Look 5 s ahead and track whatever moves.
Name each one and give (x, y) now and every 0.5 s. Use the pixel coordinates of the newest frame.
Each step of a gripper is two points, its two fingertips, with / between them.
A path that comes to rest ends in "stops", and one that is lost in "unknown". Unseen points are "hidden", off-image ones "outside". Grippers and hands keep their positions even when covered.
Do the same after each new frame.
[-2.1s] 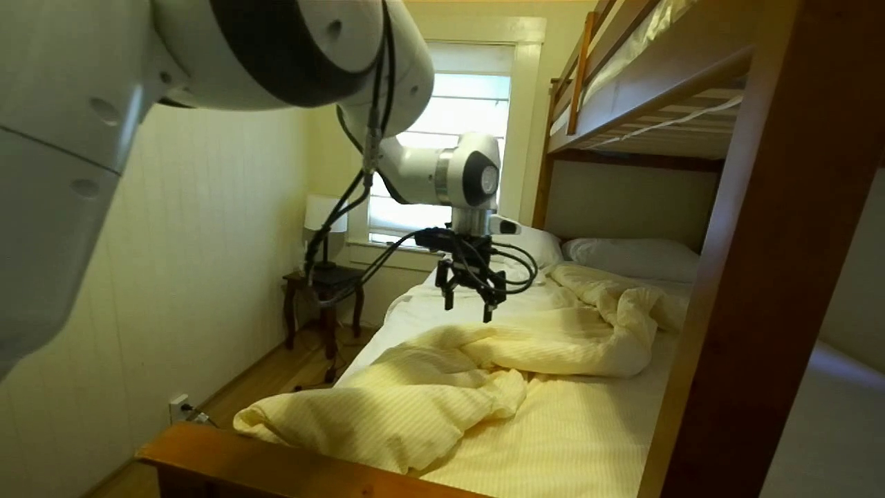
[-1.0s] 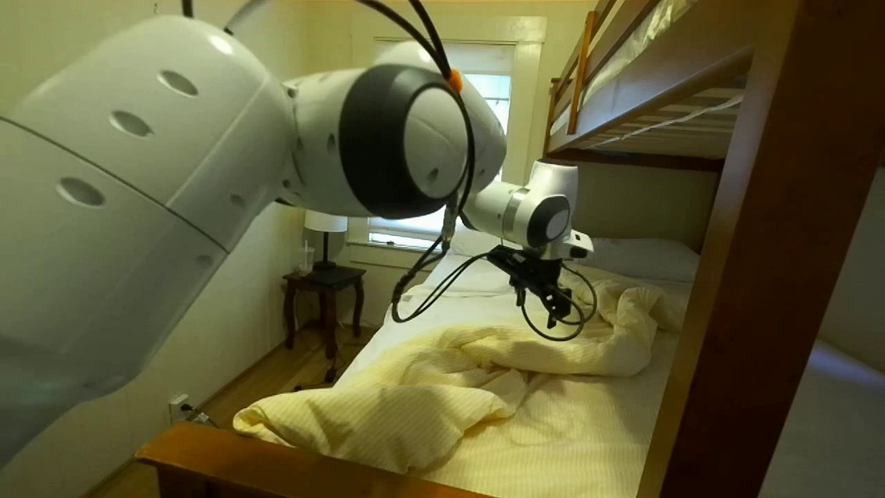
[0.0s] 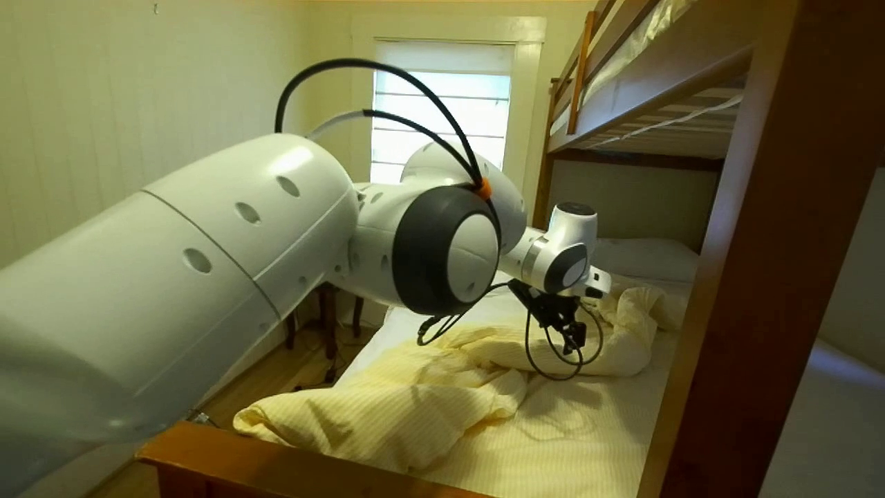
yellow striped duvet: (506, 387) (506, 387) (506, 387) (506, 385) (503, 383) (499, 379) (495, 376) (491, 374) stops
gripper: (566, 353)/(544, 328) (568, 372)/(552, 349) (559, 368)/(554, 359) (553, 341)/(552, 339) (488, 282)/(487, 281) (447, 273)/(445, 272) (436, 265)/(434, 264) (387, 255)/(385, 255) (379, 260)/(377, 260) (331, 250)/(315, 251) (300, 240)/(267, 239)

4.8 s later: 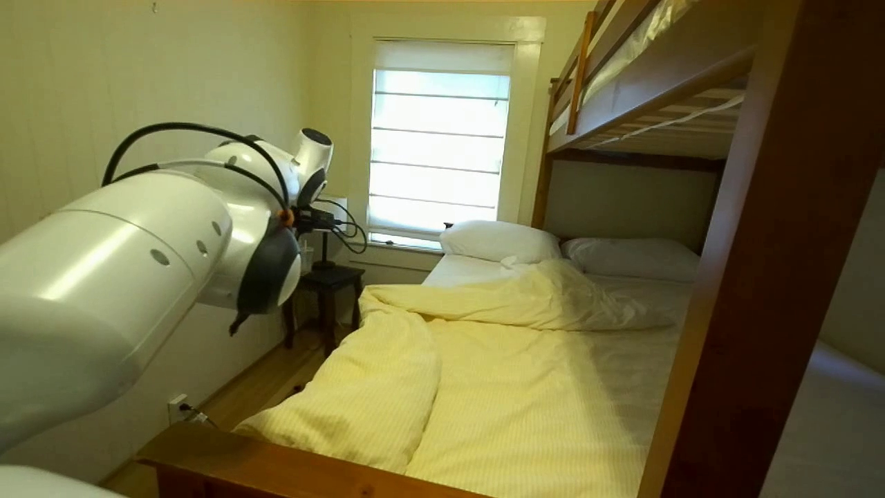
gripper: (294, 240)/(267, 240) (349, 238)/(316, 236) (431, 246)/(398, 245) (439, 292)/(417, 288) (422, 318)/(418, 317) (380, 317)/(379, 317) (389, 299)/(389, 299) (425, 291)/(424, 291) (432, 326)/(431, 326) (425, 370)/(425, 370) (377, 358)/(376, 357)

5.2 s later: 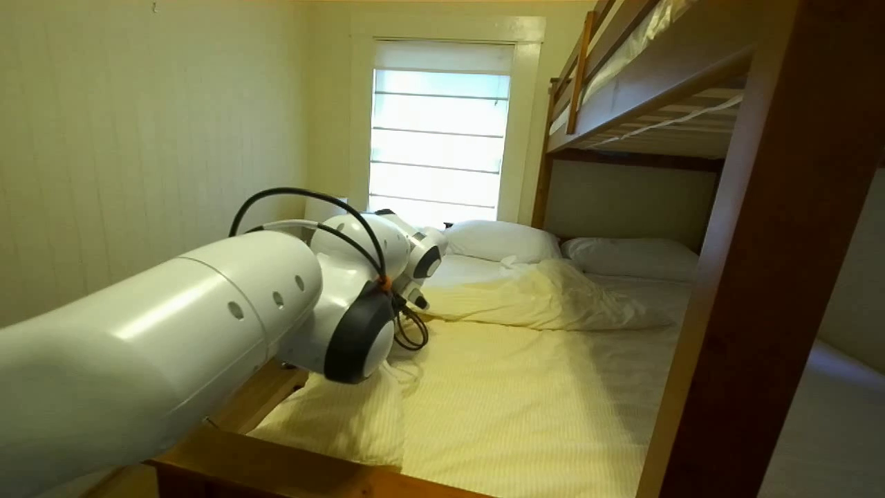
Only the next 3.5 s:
gripper: (352, 355)/(351, 355) (307, 341)/(307, 341) (300, 328)/(300, 328) (367, 317)/(367, 316) (426, 287)/(423, 287) (450, 242)/(430, 240) (462, 197)/(427, 194) (463, 194)/(428, 191)

